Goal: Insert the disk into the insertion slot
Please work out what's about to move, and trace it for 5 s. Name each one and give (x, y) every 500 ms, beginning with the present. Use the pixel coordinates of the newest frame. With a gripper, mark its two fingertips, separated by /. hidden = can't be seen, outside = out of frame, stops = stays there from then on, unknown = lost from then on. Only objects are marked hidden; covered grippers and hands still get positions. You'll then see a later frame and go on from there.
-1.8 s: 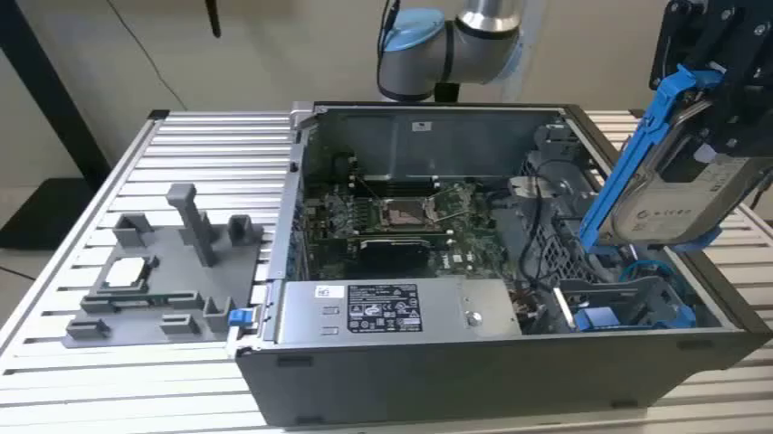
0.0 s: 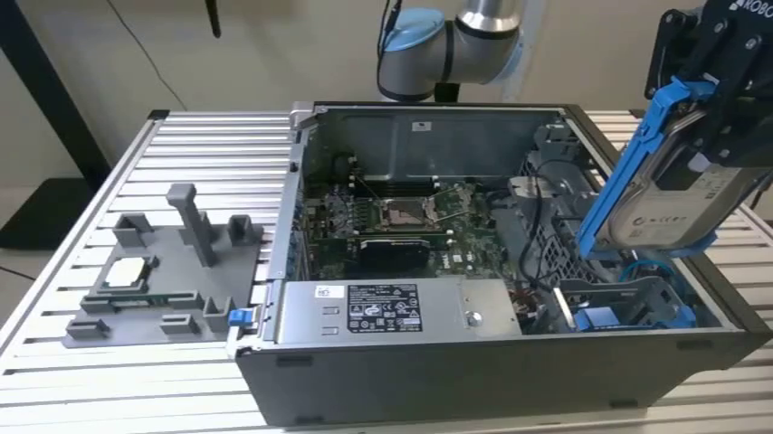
hard disk in blue caddy: (686, 176) (683, 183) (681, 189) (678, 195) (675, 202) (671, 209) (669, 213) (667, 219) (663, 226) (660, 232) (658, 236)
gripper: (660, 179)/(660, 179) (657, 186)/(657, 186) (657, 188)/(657, 188) (656, 196)/(656, 196) (652, 203)/(652, 203) (647, 208)/(647, 208) (645, 213)/(645, 213) (646, 219)/(646, 219) (642, 227)/(642, 227) (638, 233)/(638, 233) (636, 237)/(636, 237)

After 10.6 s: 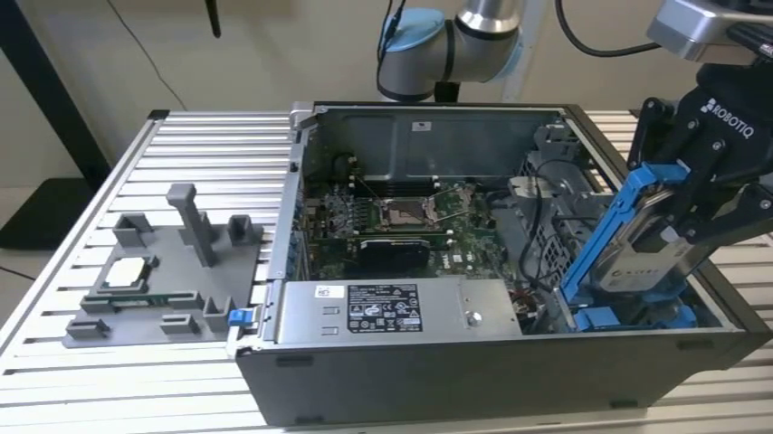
hard disk in blue caddy: (659, 237) (658, 239) (657, 240) (655, 241) (654, 244) (653, 247) (652, 250) (651, 254) (649, 257) (647, 261) (644, 265)
gripper: (636, 238)/(636, 238) (635, 241)/(635, 241) (633, 240)/(633, 240) (634, 243)/(634, 243) (631, 246)/(631, 246) (629, 243)/(629, 243) (633, 245)/(633, 245) (629, 252)/(629, 252) (624, 258)/(624, 258) (623, 260)/(623, 260) (608, 218)/(660, 290)

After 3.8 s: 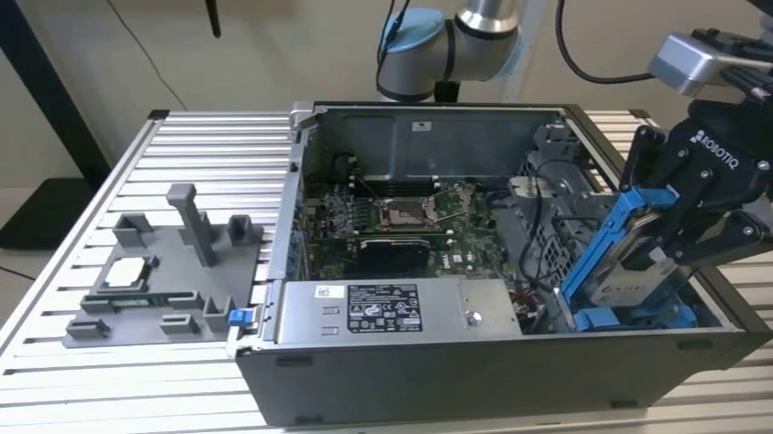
hard disk in blue caddy: (650, 256) (647, 259) (645, 263) (643, 267) stops
gripper: (626, 255)/(626, 255) (623, 260)/(623, 260) (618, 246)/(636, 270) (608, 218)/(660, 289) (608, 217)/(660, 289) (621, 258)/(621, 258) (617, 251)/(617, 251) (623, 258)/(623, 258) stops

